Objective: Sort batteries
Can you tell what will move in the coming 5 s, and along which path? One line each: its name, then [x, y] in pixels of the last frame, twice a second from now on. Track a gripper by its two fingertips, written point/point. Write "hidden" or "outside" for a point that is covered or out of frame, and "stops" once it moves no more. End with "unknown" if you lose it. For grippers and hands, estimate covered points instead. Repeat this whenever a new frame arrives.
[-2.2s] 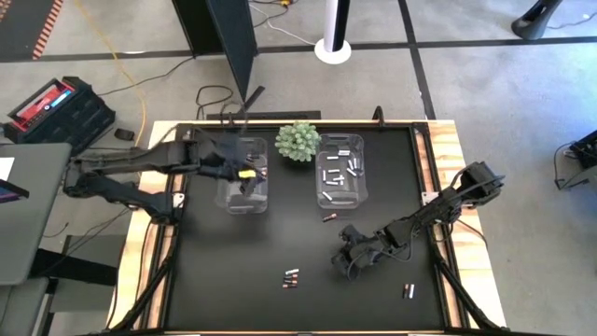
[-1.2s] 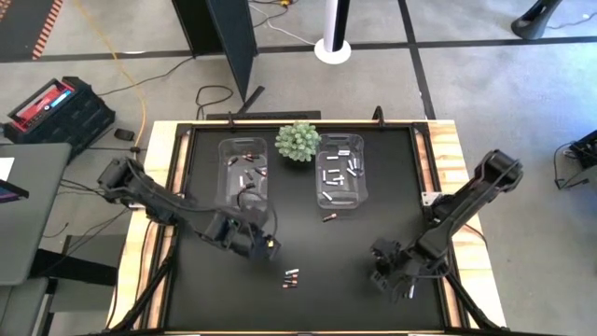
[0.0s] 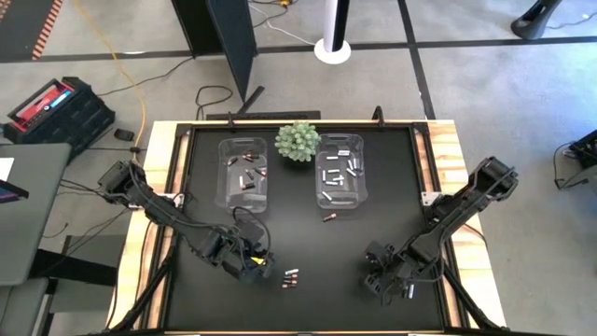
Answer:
left gripper: [266, 275]/[272, 262] [266, 276]/[272, 262] [264, 277]/[271, 264] [256, 280]/[264, 264] [243, 271]/[255, 252] [230, 259]/[242, 238] stops
right gripper: [366, 281]/[368, 273] [366, 282]/[369, 274] [366, 282]/[369, 273] [361, 274]/[367, 268] [354, 264]/[364, 259] [333, 261]/[340, 248] [322, 239]/[341, 228] [317, 227]/[335, 217] [321, 222]/[336, 215] [324, 218]/[337, 213] [328, 221]/[340, 214]

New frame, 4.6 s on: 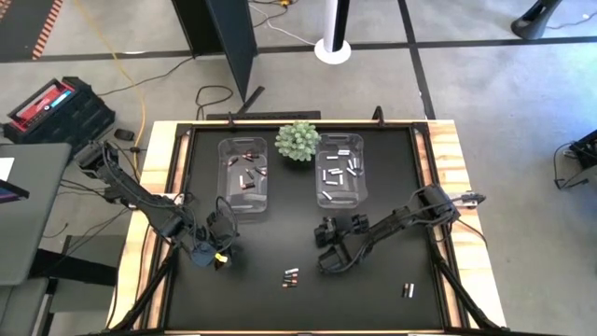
black and copper battery: [329, 217] [335, 217] [335, 217] [335, 217] [335, 217] [335, 215] [335, 214] [333, 226] [315, 250] [287, 222] [259, 193]
left gripper: [229, 258]/[240, 235] [229, 258]/[241, 235] [229, 258]/[241, 235] [229, 258]/[241, 235] [229, 258]/[241, 235] [229, 259]/[240, 237] [229, 260]/[240, 239] [229, 260]/[240, 239] [229, 260]/[240, 239] [228, 248]/[236, 228] [227, 236]/[232, 217]
right gripper: [325, 218]/[337, 213] [329, 221]/[340, 214] [331, 226]/[341, 219] [331, 229]/[341, 223] [330, 226]/[340, 220] [330, 221]/[339, 216] [331, 217]/[339, 215] [330, 226]/[337, 224] [312, 251]/[319, 248] [285, 223]/[290, 220] [258, 196]/[262, 191]

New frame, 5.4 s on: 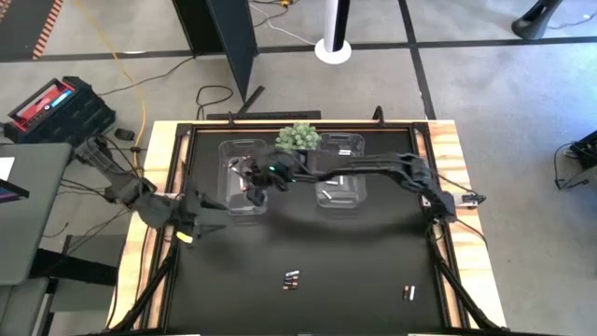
black and copper battery: [236, 171] hidden hidden hidden [255, 202] [258, 209] stops
right gripper: [236, 174]/[239, 168] [242, 188]/[243, 182] [247, 192]/[249, 184] [253, 187]/[255, 178] [260, 178]/[262, 170] [288, 217]/[290, 206] [303, 256]/[304, 243] [298, 275]/[297, 264] [292, 277]/[291, 267] stops

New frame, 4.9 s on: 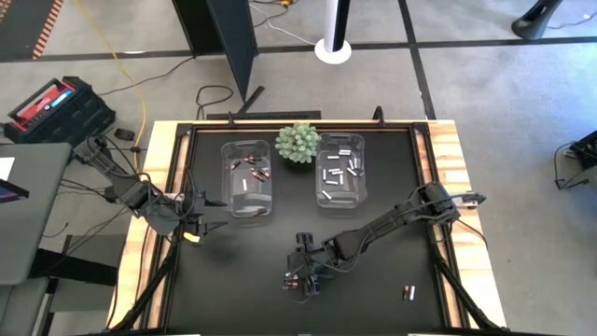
right gripper: [290, 277]/[289, 268] [290, 277]/[290, 268] [292, 278]/[291, 269] [292, 277]/[291, 269] [293, 277]/[292, 269] [292, 276]/[291, 270] [291, 273]/[291, 267] [292, 263]/[292, 257] [297, 244]/[297, 239] [300, 235]/[300, 230] [296, 224]/[296, 218]

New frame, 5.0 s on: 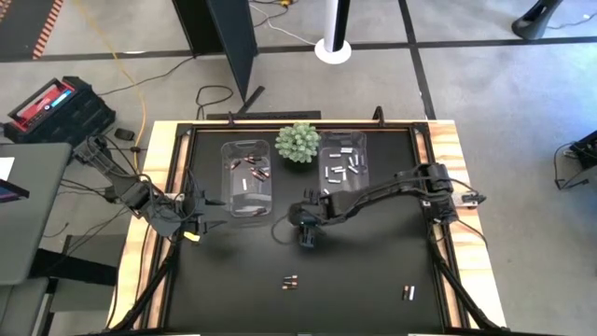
right gripper: [296, 224]/[296, 218] [297, 220]/[297, 214] [297, 222]/[297, 216] [297, 220]/[297, 214] [315, 201]/[314, 195] [335, 181]/[334, 176] [340, 179]/[339, 172] [340, 180]/[340, 172] [342, 176]/[342, 166] [347, 174]/[346, 164] [324, 219]/[326, 210]

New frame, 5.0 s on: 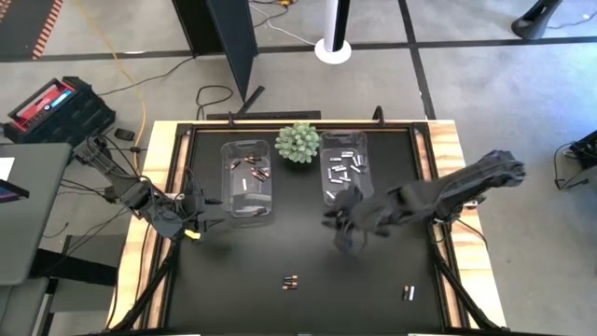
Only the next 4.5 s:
black and copper battery: [291, 277] [291, 277] [291, 277] [291, 277] [291, 277] [291, 277] [290, 275] [289, 271] [289, 268] [288, 265]
left gripper: [225, 220]/[223, 202] [225, 220]/[223, 203] [241, 243]/[241, 224] [269, 271]/[273, 253] [284, 290]/[288, 274] [284, 291]/[286, 278] [285, 288]/[287, 277] [287, 284]/[287, 274] stops
right gripper: [322, 223]/[324, 214] [323, 251]/[325, 243] [337, 256]/[339, 247] [350, 260]/[352, 251] [357, 261]/[359, 252] stops

